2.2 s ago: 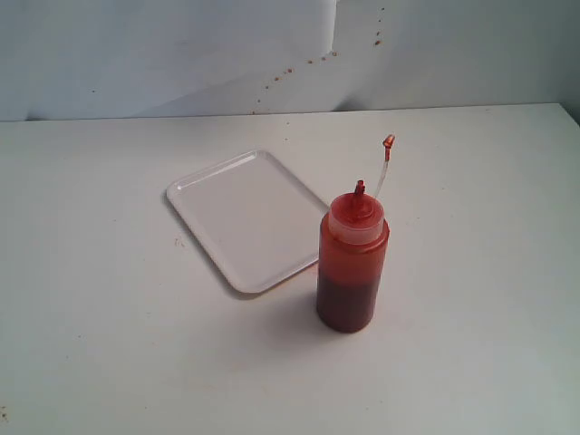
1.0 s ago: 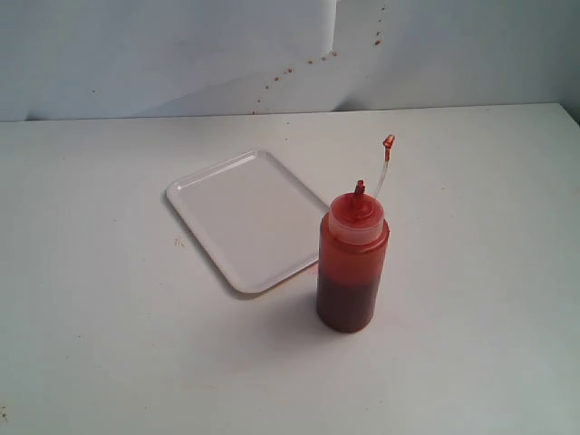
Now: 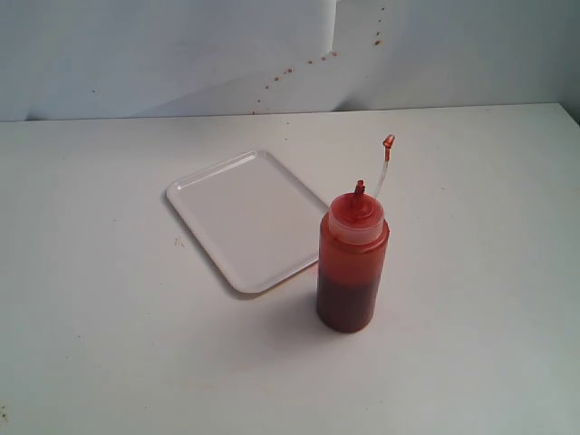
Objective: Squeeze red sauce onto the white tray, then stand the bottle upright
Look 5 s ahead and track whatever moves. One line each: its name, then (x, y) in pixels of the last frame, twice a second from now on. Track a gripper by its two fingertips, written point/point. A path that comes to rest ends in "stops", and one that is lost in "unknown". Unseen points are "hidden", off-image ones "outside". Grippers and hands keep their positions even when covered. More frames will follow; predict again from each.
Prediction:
robot's left gripper: outside outside outside outside outside outside outside (201, 253)/(201, 253) (252, 289)/(252, 289) (251, 288)/(252, 289) (242, 260)/(262, 317)

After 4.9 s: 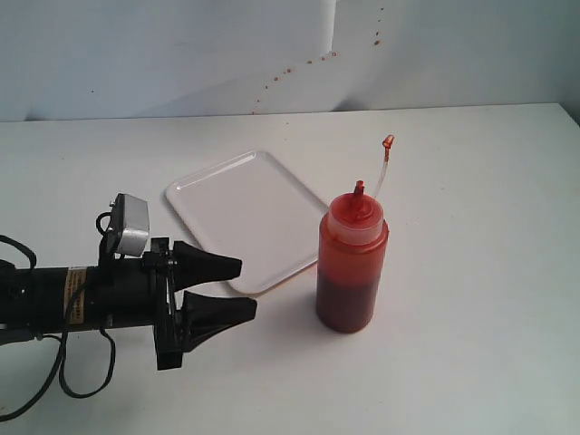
robot's left gripper: (245, 268)/(259, 308) (236, 246)/(264, 304) (236, 172)/(268, 237) (236, 148)/(269, 216) (245, 179)/(274, 240) (269, 192)/(293, 257) (292, 199)/(318, 265) (289, 209)/(315, 273) (309, 244)/(329, 314) (322, 250)/(348, 320) (328, 250)/(356, 320)

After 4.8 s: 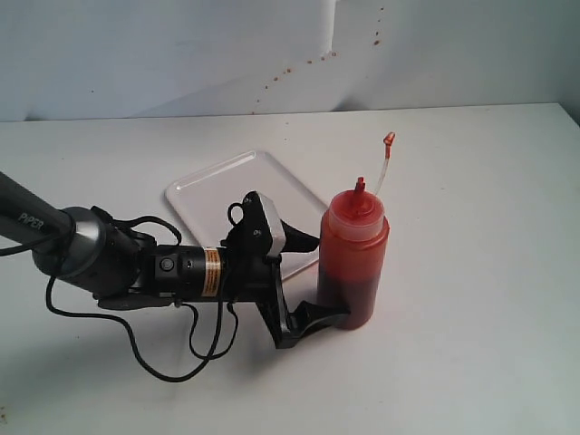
red sauce squeeze bottle: (352, 260) (352, 260) (352, 260) (352, 260) (358, 259) (318, 202) (255, 142) (167, 134) (181, 149) (197, 112) (191, 109)
robot's left gripper: (321, 246)/(349, 314) (347, 253)/(375, 325) (356, 249)/(385, 318) (361, 260)/(381, 311) (363, 264)/(381, 311) (359, 211)/(380, 261) (230, 142)/(259, 181) (154, 147)/(186, 180) (161, 142)/(180, 188) (167, 86)/(172, 139) (161, 72)/(144, 120)
robot's right gripper: outside outside outside outside outside outside outside outside outside outside (328, 48)/(347, 34)

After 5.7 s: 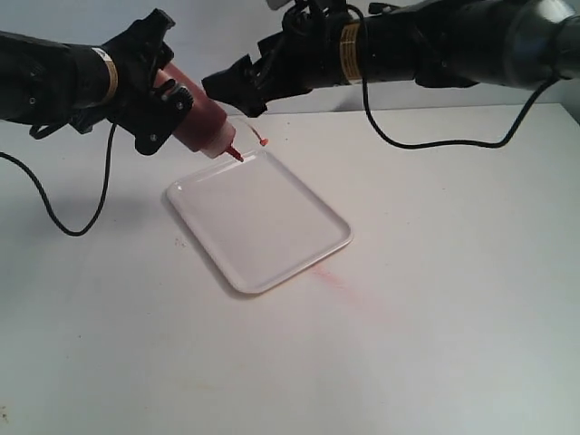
red sauce squeeze bottle: (184, 106) (213, 118) (225, 123) (225, 124) (224, 124) (222, 123) (223, 123) (223, 123) (223, 123) (221, 124) (211, 128)
robot's left gripper: (168, 49)/(136, 89) (200, 64)/(163, 97) (215, 64)/(176, 97) (215, 64)/(176, 97) (215, 64)/(176, 97) (214, 63)/(174, 95) (214, 64)/(174, 95) (214, 64)/(175, 95) (215, 64)/(175, 96) (215, 64)/(175, 96) (196, 64)/(161, 102)
robot's right gripper: (202, 89)/(254, 53) (207, 146)/(250, 104) (200, 159)/(234, 122) (203, 155)/(232, 124) (203, 155)/(232, 124) (200, 153)/(231, 123) (198, 155)/(231, 122) (186, 170)/(229, 121) (200, 156)/(229, 125) (190, 166)/(235, 117) (217, 132)/(258, 83)

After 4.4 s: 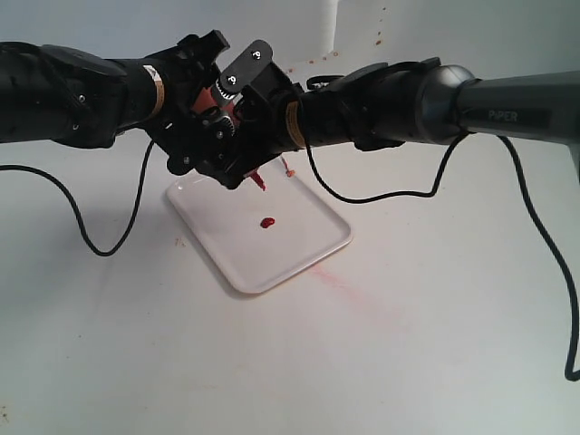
red sauce squeeze bottle: (223, 123) (213, 127) (205, 146) (210, 141) (208, 135) (192, 113) (205, 93) (220, 82) (222, 100) (230, 127) (252, 131)
robot's left gripper: (215, 64)/(175, 96) (201, 61)/(166, 99) (186, 91)/(158, 133) (175, 90)/(167, 142) (168, 104)/(175, 157) (141, 93)/(158, 147) (167, 81)/(189, 136) (186, 93)/(215, 140) (198, 110)/(229, 152) (194, 134)/(244, 184) (177, 148)/(231, 193)
robot's right gripper: (191, 165)/(235, 117) (208, 141)/(251, 92) (290, 118)/(326, 82) (325, 104)/(362, 76) (320, 128)/(352, 105) (301, 162)/(324, 144) (206, 153)/(233, 137) (186, 70)/(216, 65) (186, 79)/(213, 72) (196, 132)/(217, 108) (248, 131)/(264, 107)

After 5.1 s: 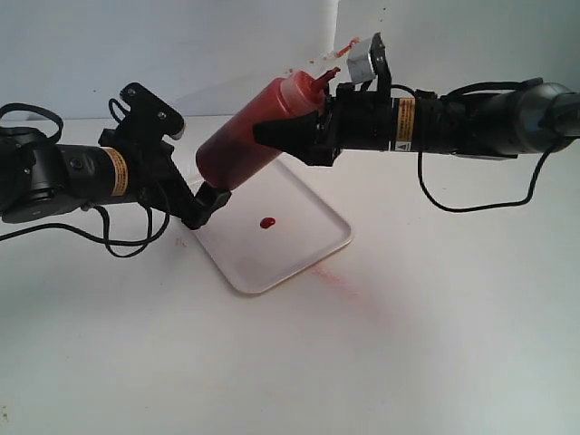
red sauce squeeze bottle: (257, 130) (288, 118) (322, 194) (298, 279) (273, 307) (280, 308) (287, 308) (290, 304) (285, 306) stops
robot's right gripper: (253, 129)/(269, 105) (265, 100)/(283, 80) (294, 188)/(299, 159) (262, 305)/(258, 263) (245, 321)/(239, 272) (244, 322)/(238, 267) (239, 325)/(236, 257) (237, 285)/(239, 226) (220, 236)/(234, 189) (202, 111)/(230, 75) (372, 8)/(372, 8)

